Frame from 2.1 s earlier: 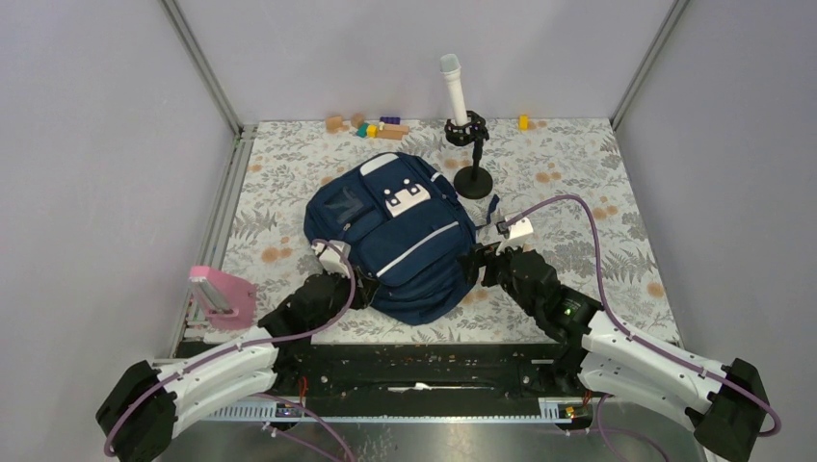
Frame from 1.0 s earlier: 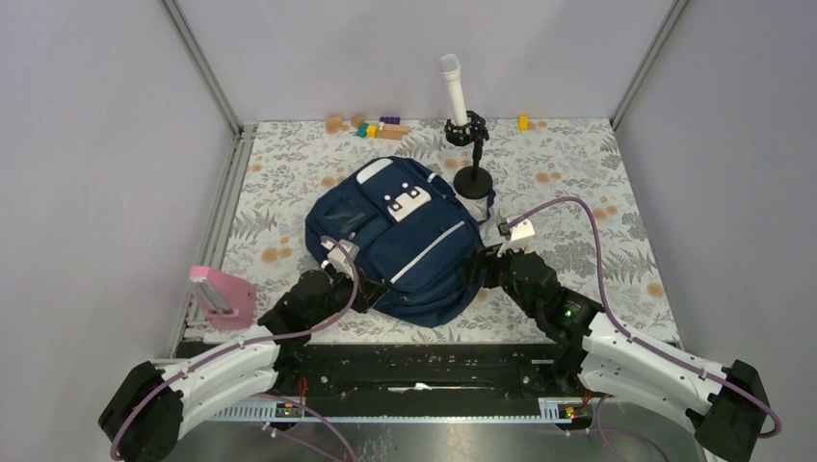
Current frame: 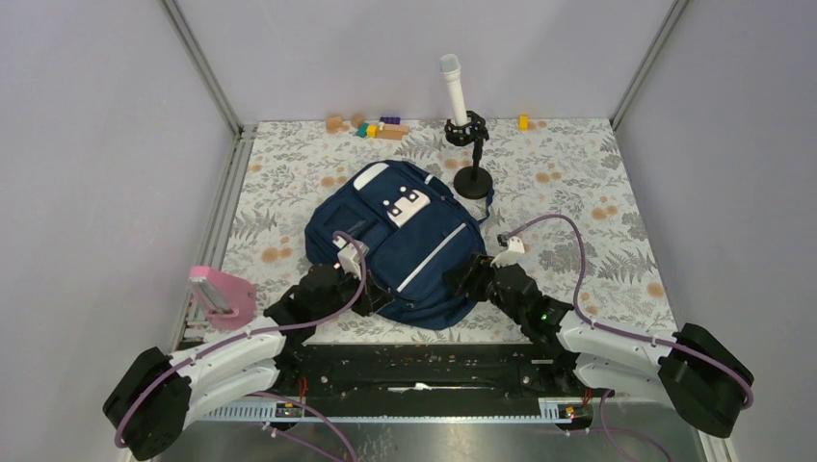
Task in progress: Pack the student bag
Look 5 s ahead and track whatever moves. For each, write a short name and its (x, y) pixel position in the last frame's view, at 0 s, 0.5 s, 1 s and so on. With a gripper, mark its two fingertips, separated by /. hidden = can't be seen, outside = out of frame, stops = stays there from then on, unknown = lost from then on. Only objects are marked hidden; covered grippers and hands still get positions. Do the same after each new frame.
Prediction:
robot's left gripper: (393, 296)/(394, 297) (391, 297)/(391, 298) (390, 297)/(391, 297) (390, 298)/(391, 298) (393, 299)/(394, 299) (406, 306)/(408, 306) (415, 299)/(439, 305) (375, 288)/(403, 286) (386, 281)/(401, 278) (396, 281)/(397, 281) (396, 280)/(397, 280)
robot's right gripper: (443, 273)/(462, 275) (446, 271)/(459, 274) (449, 266)/(462, 269) (437, 265)/(448, 267) (434, 263)/(434, 263) (436, 260)/(436, 260) (440, 257)/(450, 257) (432, 301)/(447, 294) (402, 315)/(415, 306) (399, 311)/(410, 304) (409, 316)/(419, 310)

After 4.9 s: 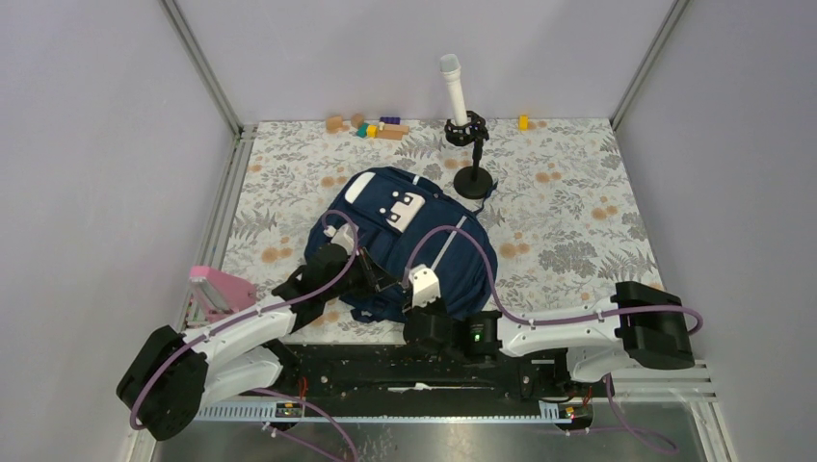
robot's left gripper: (396, 280)/(397, 280) (396, 279)/(397, 279) (396, 279)/(397, 279) (393, 278)/(394, 278) (391, 275)/(393, 275) (390, 269)/(391, 269) (381, 264)/(399, 267) (405, 254)/(433, 280) (424, 262)/(448, 288) (434, 272)/(434, 272) (416, 275)/(417, 275)
robot's right gripper: (409, 314)/(418, 309) (402, 307)/(414, 303) (403, 303)/(411, 301) (416, 305)/(416, 305) (434, 304)/(434, 304) (453, 282)/(453, 282) (451, 275)/(451, 275) (450, 276)/(450, 276) (450, 276)/(450, 276) (449, 272)/(449, 272) (455, 256)/(455, 256)

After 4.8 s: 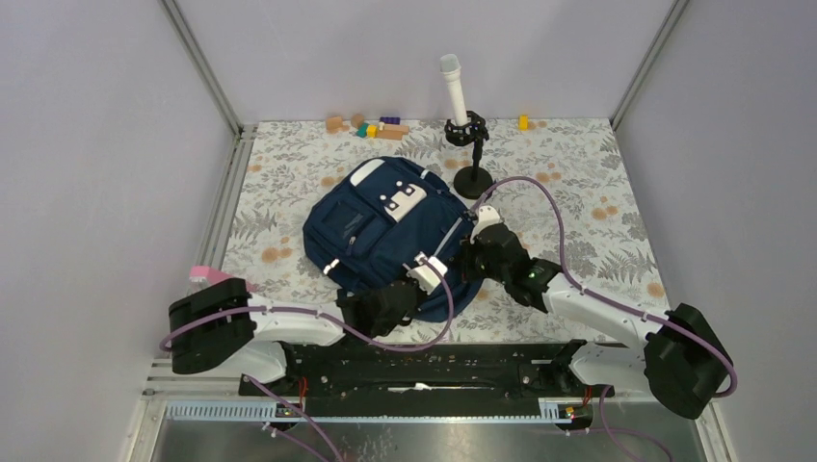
navy blue backpack: (393, 237) (386, 238) (382, 239) (382, 239) (382, 239) (377, 243) (372, 248) (363, 250) (354, 249) stops
robot's left gripper: (425, 274)/(425, 274) (403, 275)/(404, 275) (380, 267)/(407, 283) (425, 237)/(456, 263) (434, 245)/(440, 250) (432, 255)/(432, 256) (416, 265)/(416, 265) (403, 269)/(403, 269) (397, 265)/(397, 265) (385, 261)/(412, 278) (368, 235)/(403, 248)
robot's right gripper: (453, 262)/(453, 262) (458, 247)/(458, 247) (459, 239)/(459, 239) (458, 238)/(458, 238) (459, 238)/(459, 238) (456, 241)/(456, 241) (443, 243)/(443, 243) (428, 245)/(428, 245) (419, 237)/(419, 237) (431, 224)/(448, 211) (478, 221)/(511, 211)

